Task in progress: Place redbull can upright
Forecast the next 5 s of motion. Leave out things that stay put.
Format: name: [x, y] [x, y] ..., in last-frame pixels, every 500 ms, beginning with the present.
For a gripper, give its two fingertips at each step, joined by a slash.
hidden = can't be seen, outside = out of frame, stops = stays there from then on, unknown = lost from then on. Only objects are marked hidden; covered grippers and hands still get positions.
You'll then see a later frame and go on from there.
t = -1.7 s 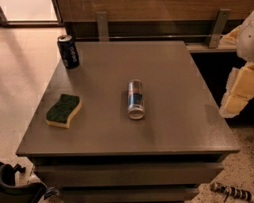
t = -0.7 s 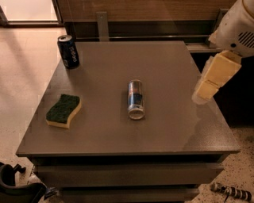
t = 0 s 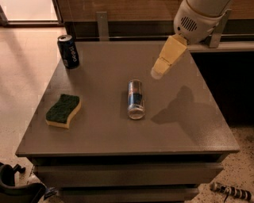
robot gripper: [155, 77]/[196, 38] [146, 74]/[195, 44] [142, 73]/[195, 47] [136, 71]/[192, 50] [122, 66]/[182, 53] [113, 66]/[175, 59] [112, 74]/[177, 72] [114, 82]/[179, 85] [116, 87]/[180, 91] [114, 90]/[177, 91] [110, 92]/[170, 92]

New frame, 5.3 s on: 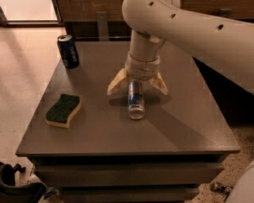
blue and silver Red Bull can: [136, 100] [137, 99] [139, 99] [139, 99] [141, 92] [147, 82] [157, 73] [163, 74] [162, 69] [159, 59] [156, 56]
robot gripper: [109, 94]/[166, 94] [123, 99]/[154, 98] [128, 100]/[149, 98] [128, 100]/[148, 98] [130, 93]/[150, 91] [136, 83]/[155, 81] [146, 73]/[163, 69] [152, 72]/[166, 65] [152, 66]/[164, 60] [150, 55]/[160, 50] [147, 53]/[156, 46]

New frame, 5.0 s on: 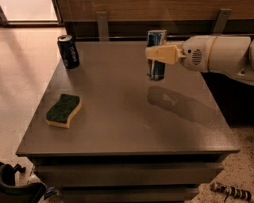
blue and silver Red Bull can: [156, 56] [150, 61] [144, 67] [138, 72] [133, 76] [129, 81] [127, 85] [128, 89] [129, 89] [130, 88] [131, 86]
robot gripper: [147, 53]/[156, 46] [141, 61]/[150, 51] [135, 69]/[144, 56] [129, 75]/[138, 61] [124, 79]/[133, 65] [120, 85]/[129, 71] [119, 88]/[127, 75] [120, 91]/[129, 79] [121, 92]/[130, 79] stops

